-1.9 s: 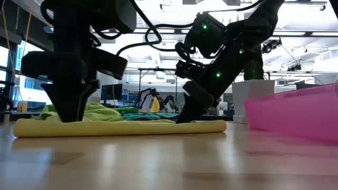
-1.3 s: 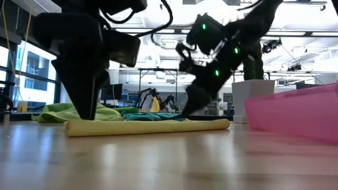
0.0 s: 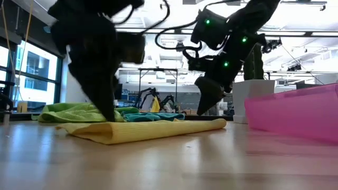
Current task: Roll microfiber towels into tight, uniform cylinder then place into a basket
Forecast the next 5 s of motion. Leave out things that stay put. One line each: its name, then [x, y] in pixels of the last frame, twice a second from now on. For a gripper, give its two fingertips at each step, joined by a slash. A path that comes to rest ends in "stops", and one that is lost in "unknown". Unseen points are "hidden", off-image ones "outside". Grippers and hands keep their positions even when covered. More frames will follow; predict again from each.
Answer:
yellow microfiber towel: [139, 130] [139, 130] [136, 130] [140, 131] [144, 132] [146, 132] [157, 131] [172, 129] stops
robot's left gripper: [116, 108]/[115, 103] [120, 103]/[113, 100] [113, 120]/[109, 118] [146, 111]/[145, 106] [122, 109]/[115, 108] [111, 113]/[107, 113] [123, 107]/[125, 104] [128, 105]/[122, 102] [134, 102]/[119, 107] [144, 97]/[126, 105] [137, 96]/[110, 107]
robot's right gripper: [199, 114]/[202, 112] [201, 116]/[206, 117] [200, 128]/[204, 127] [189, 119]/[190, 117] [191, 97]/[193, 97] [187, 116]/[191, 115] [193, 127]/[194, 123] [211, 108]/[208, 104] [228, 111]/[223, 107] [224, 109]/[219, 106] [226, 109]/[221, 105]

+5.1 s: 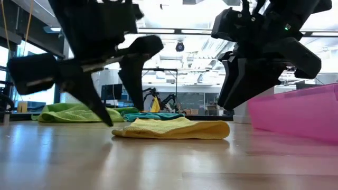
yellow microfiber towel: [172, 129] [175, 129] [177, 129] [180, 129] [179, 129] [178, 129] [177, 129] [176, 129] [176, 128] [176, 128] [173, 128]
robot's left gripper: [141, 99]/[113, 111] [143, 114]/[121, 127] [128, 125]/[125, 126] [126, 126]/[125, 126] [126, 126]/[126, 126] [129, 125]/[129, 125] [130, 122]/[130, 123] [142, 103]/[127, 113] [144, 109]/[124, 122] [151, 115]/[137, 126] [136, 119]/[136, 119]
robot's right gripper: [225, 108]/[220, 105] [222, 106]/[218, 104] [235, 110]/[224, 106] [236, 129]/[218, 120] [228, 136]/[211, 124] [219, 137]/[217, 136] [219, 133]/[218, 133] stops

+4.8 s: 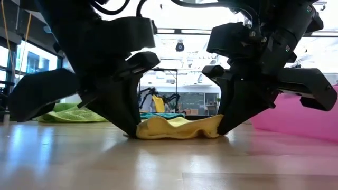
yellow microfiber towel: [176, 128] [169, 127] [163, 122] [163, 125] [163, 127] [162, 128] [160, 125] [147, 121] [143, 120] [139, 119] [135, 117]
robot's left gripper: [140, 121]/[139, 122] [128, 119]/[127, 119] [119, 112]/[119, 112] [118, 120]/[117, 120] [119, 119]/[118, 120] [119, 119]/[118, 120] [117, 113]/[117, 113] [100, 113]/[100, 113] [98, 107]/[98, 107] [107, 101]/[107, 101] [103, 101]/[106, 100]
robot's right gripper: [218, 132]/[218, 132] [214, 129]/[214, 129] [216, 129]/[212, 129] [227, 137]/[208, 129] [221, 143]/[206, 133] [217, 151]/[216, 150] [214, 136]/[214, 136] [193, 113]/[193, 113] [182, 114]/[182, 114] [183, 120]/[183, 120] [177, 117]/[177, 117]

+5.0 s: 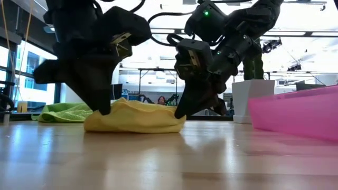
yellow microfiber towel: [135, 117] [133, 119] [133, 120] [130, 121] [132, 120] [131, 121] [131, 121] [131, 122] [131, 123] [133, 121] [134, 120]
robot's left gripper: [103, 101]/[106, 100] [84, 106]/[90, 105] [90, 96]/[94, 95] [119, 75]/[122, 73] [144, 61]/[145, 59] [133, 75]/[127, 74] [137, 97]/[129, 102] [128, 105]/[122, 109] [115, 111]/[115, 111] [109, 120]/[109, 120] [106, 126]/[106, 126]
robot's right gripper: [177, 117]/[177, 117] [169, 111]/[169, 111] [170, 116]/[171, 116] [168, 122]/[168, 122] [169, 125]/[169, 125] [168, 125]/[168, 125] [169, 125]/[169, 125] [168, 125]/[168, 125] [170, 126]/[170, 126] [170, 120]/[171, 121] [184, 87]/[180, 90]

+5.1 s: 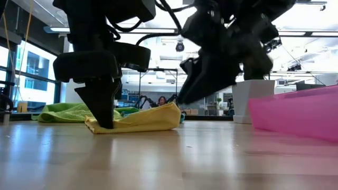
robot's left gripper: [107, 126]/[107, 126] [107, 126]/[107, 126] [107, 126]/[107, 126] [107, 126]/[107, 126] [109, 126]/[109, 126] [109, 126]/[109, 126] [109, 126]/[109, 126] [109, 126]/[109, 126] [109, 126]/[109, 126] [113, 116]/[113, 116] [110, 106]/[109, 106]
robot's right gripper: [182, 103]/[178, 102] [169, 112]/[167, 109] [168, 97]/[167, 96] [162, 112]/[161, 110] [162, 114]/[162, 112] [164, 92]/[165, 91] [164, 121]/[164, 118] [163, 124]/[161, 118] [164, 132]/[160, 124] [168, 136]/[168, 136] [177, 142]/[177, 142]

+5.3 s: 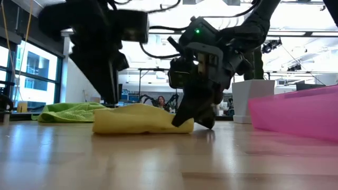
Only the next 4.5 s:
yellow microfiber towel: [142, 120] [142, 120] [142, 120] [142, 121] [141, 120] [141, 121] [140, 123] [142, 125] [141, 128] [138, 127]
robot's left gripper: [116, 90]/[113, 88] [133, 76]/[129, 74] [132, 75]/[125, 72] [126, 96]/[120, 101] [115, 99]/[110, 105] [115, 94]/[109, 100] [114, 114]/[109, 122] [103, 124]/[103, 125] [102, 131]/[102, 131] [97, 132]/[96, 132]
robot's right gripper: [185, 140]/[185, 140] [183, 139]/[183, 139] [182, 138]/[182, 138] [181, 137]/[181, 137] [180, 137]/[180, 137] [179, 137]/[179, 137] [179, 138]/[179, 138] [179, 128]/[179, 131] [203, 128]/[192, 125] [199, 125]/[189, 118]

